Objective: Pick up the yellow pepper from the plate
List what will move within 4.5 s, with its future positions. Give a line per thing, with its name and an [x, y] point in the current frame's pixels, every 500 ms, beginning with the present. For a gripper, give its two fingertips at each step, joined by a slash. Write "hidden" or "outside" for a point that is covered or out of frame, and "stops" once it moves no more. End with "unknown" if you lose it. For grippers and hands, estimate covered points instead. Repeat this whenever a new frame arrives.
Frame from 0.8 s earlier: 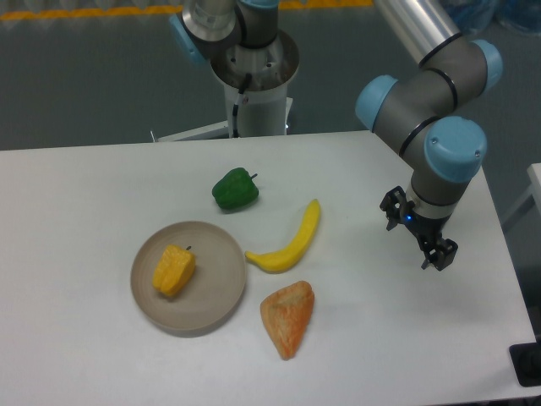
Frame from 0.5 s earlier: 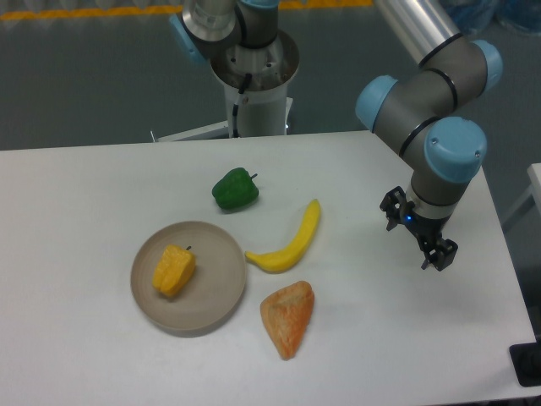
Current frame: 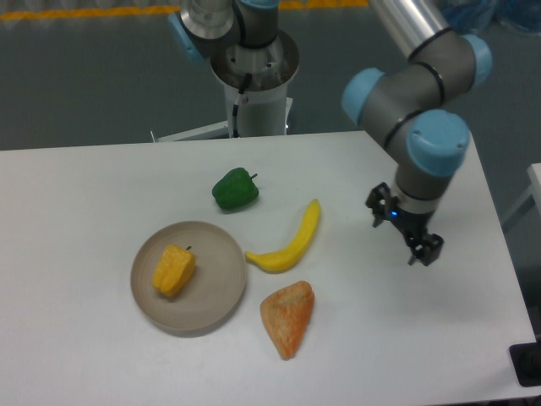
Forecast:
yellow pepper: [174, 271] [174, 271] [174, 271] [174, 271] [174, 271] [174, 271] [177, 271] [216, 269] [324, 250] [388, 240]
gripper: [416, 259]/[382, 225] [325, 244]/[295, 210] [221, 247]/[185, 221] [201, 275]/[160, 256] [187, 277]/[147, 258] [195, 278]/[155, 260] [179, 273]/[170, 268] [224, 269]/[214, 264] [343, 250]/[332, 245] [406, 238]/[396, 232]

